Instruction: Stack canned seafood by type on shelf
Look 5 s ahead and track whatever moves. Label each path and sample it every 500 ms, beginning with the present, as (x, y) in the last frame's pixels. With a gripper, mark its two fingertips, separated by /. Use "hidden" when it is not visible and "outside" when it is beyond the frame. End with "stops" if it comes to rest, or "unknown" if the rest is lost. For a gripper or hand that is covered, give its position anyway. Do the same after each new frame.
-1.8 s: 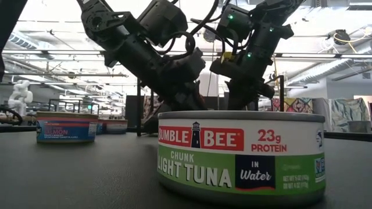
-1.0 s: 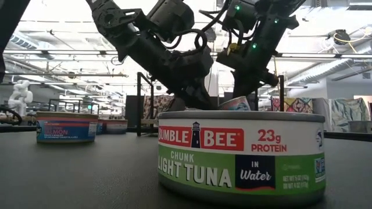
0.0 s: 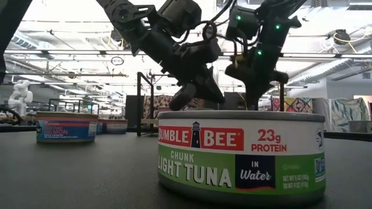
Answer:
blue tuna can: hidden hidden hidden hidden hidden hidden (239, 102) (235, 108) (233, 114) stops
left gripper: (219, 103)/(224, 102) (217, 116)/(226, 113) (218, 124)/(228, 121) (223, 123)/(232, 120) (228, 118)/(236, 115) (234, 108)/(241, 105) (235, 95)/(239, 93) (234, 102)/(238, 101) (230, 109)/(234, 107) (228, 110)/(234, 108) (221, 73)/(224, 71)
right gripper: (247, 111)/(252, 112) (245, 116)/(250, 117) (252, 100)/(256, 100) (263, 79)/(266, 80) (271, 65)/(274, 66) (278, 54)/(281, 56) stops

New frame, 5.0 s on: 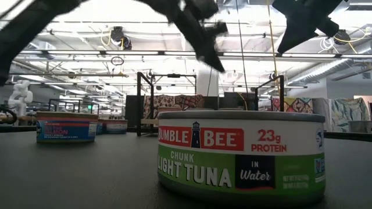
blue and pink salmon can: (67, 127) (67, 127) (67, 127) (67, 127) (63, 127) (54, 127) (45, 128) (61, 113) (156, 54) (195, 51) (201, 66)
left gripper: (221, 73)/(224, 71) (149, 16)/(153, 14) (93, 69)/(96, 70) (82, 92)/(86, 91) (73, 107)/(77, 106) (67, 111)/(73, 110) (61, 116)/(69, 113) (74, 102)/(83, 100) (142, 47)/(149, 42) (177, 52)/(181, 48) (186, 65)/(189, 62)
right gripper: (277, 52)/(281, 54) (249, 45)/(253, 48) (238, 68)/(241, 71) (234, 62)/(238, 66) (232, 60)/(236, 64) (234, 61)/(237, 65) (235, 62)/(239, 66) (236, 63)/(239, 67) (236, 63)/(240, 67) (238, 64)/(241, 68) (240, 67)/(244, 70)

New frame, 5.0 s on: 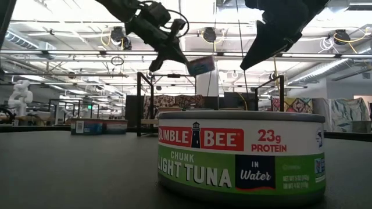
blue and pink salmon can: (201, 66) (194, 66) (180, 70) (181, 83) (178, 87) (176, 91) (173, 96) (171, 100) stops
left gripper: (186, 65)/(189, 62) (179, 65)/(182, 62) (166, 68)/(170, 65) (167, 80)/(171, 77) (166, 85)/(169, 82) (164, 89)/(168, 86) (163, 93)/(167, 91) (161, 98)/(166, 95) (160, 98)/(166, 96) (159, 98)/(167, 97) (163, 95)/(169, 94)
right gripper: (240, 67)/(244, 70) (242, 69)/(246, 72) (242, 69)/(246, 72) (242, 69)/(246, 72) (242, 69)/(245, 72) (239, 71)/(243, 74) (237, 73)/(240, 76) (234, 75)/(238, 78) (234, 83)/(237, 86) (233, 88)/(237, 91) (233, 87)/(236, 90)

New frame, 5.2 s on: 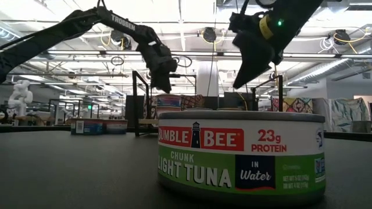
left gripper: (166, 93)/(170, 92) (169, 74)/(173, 73) (142, 69)/(146, 67) (115, 64)/(119, 62) (93, 63)/(96, 62) (89, 84)/(93, 83) (85, 105)/(89, 103) (84, 119)/(88, 117) (87, 123)/(90, 121) (88, 124)/(91, 122) (86, 117)/(89, 116)
right gripper: (233, 86)/(236, 89) (239, 51)/(242, 53) (248, 35)/(251, 38) (257, 19)/(260, 23) (264, 6)/(267, 11) stops

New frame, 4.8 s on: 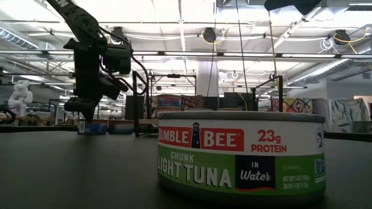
blue tuna can: (92, 127) (89, 114) (95, 96) (143, 83) (210, 72) (217, 83) (225, 94) (229, 101) stops
left gripper: (88, 123)/(91, 122) (82, 107)/(86, 106) (83, 86)/(87, 85) (130, 71)/(134, 70) (199, 65)/(203, 63) (208, 77)/(212, 75) (216, 89)/(220, 88) (221, 97)/(225, 96) (221, 98)/(225, 96) (225, 88)/(229, 86) (215, 56)/(219, 55)
right gripper: (264, 6)/(267, 10) (264, 6)/(267, 10) (264, 6)/(267, 10) (269, 11)/(273, 16) (288, 34)/(292, 38) (289, 42)/(292, 46) (289, 51)/(293, 55) (289, 56)/(293, 60) stops

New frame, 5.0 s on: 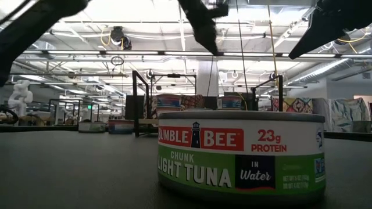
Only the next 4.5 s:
left gripper: (215, 56)/(219, 55) (164, 18)/(167, 17) (136, 60)/(139, 59) (142, 62)/(144, 57) stops
right gripper: (288, 56)/(292, 59) (273, 38)/(277, 41) (268, 24)/(271, 29) (221, 43)/(224, 47) (202, 78)/(205, 81) (191, 103)/(195, 105) (193, 108)/(198, 109) (194, 103)/(197, 104) (196, 106)/(203, 107) (200, 118)/(212, 118)

